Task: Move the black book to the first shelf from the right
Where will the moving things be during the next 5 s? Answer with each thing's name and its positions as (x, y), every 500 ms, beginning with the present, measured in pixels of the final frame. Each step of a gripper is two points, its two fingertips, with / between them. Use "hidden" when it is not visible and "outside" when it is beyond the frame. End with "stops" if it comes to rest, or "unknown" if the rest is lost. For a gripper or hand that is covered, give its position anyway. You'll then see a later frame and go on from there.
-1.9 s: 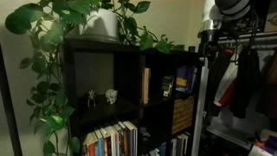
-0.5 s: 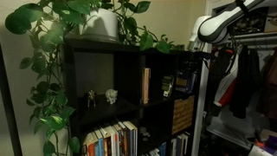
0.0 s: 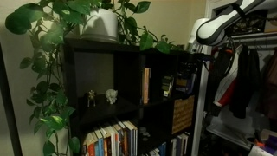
black robot gripper: (177, 78)/(189, 81) (176, 80)/(188, 83) (173, 84)/(183, 87) (171, 86)/(181, 89) (169, 86)/(180, 89) (167, 86)/(176, 89) (164, 86)/(174, 89) (162, 85)/(172, 88) stops

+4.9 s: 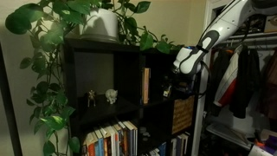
black book: (168, 86) (168, 86) (168, 86) (167, 86) (168, 85) (169, 83) (172, 84) (176, 86) (176, 86) (178, 86) (182, 85)
black robot gripper: (162, 86)/(171, 88) (162, 86)/(171, 89) (163, 88)/(171, 90) (166, 88)/(170, 90) (167, 87)/(170, 88) (168, 85)/(171, 86) (171, 86)/(174, 87) (176, 88)/(178, 89) (176, 88)/(179, 89) (178, 88)/(181, 89) (182, 87)/(185, 88)

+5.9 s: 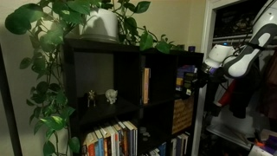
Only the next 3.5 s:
black book: (189, 84) (186, 85) (183, 87) (182, 86) (181, 85) stops
black robot gripper: (190, 85)/(193, 87) (187, 87)/(190, 88) (185, 88)/(187, 90) (183, 87)/(186, 89) (182, 87)/(185, 88) (181, 87)/(184, 88) (181, 88)/(186, 90) (180, 89)/(187, 92)

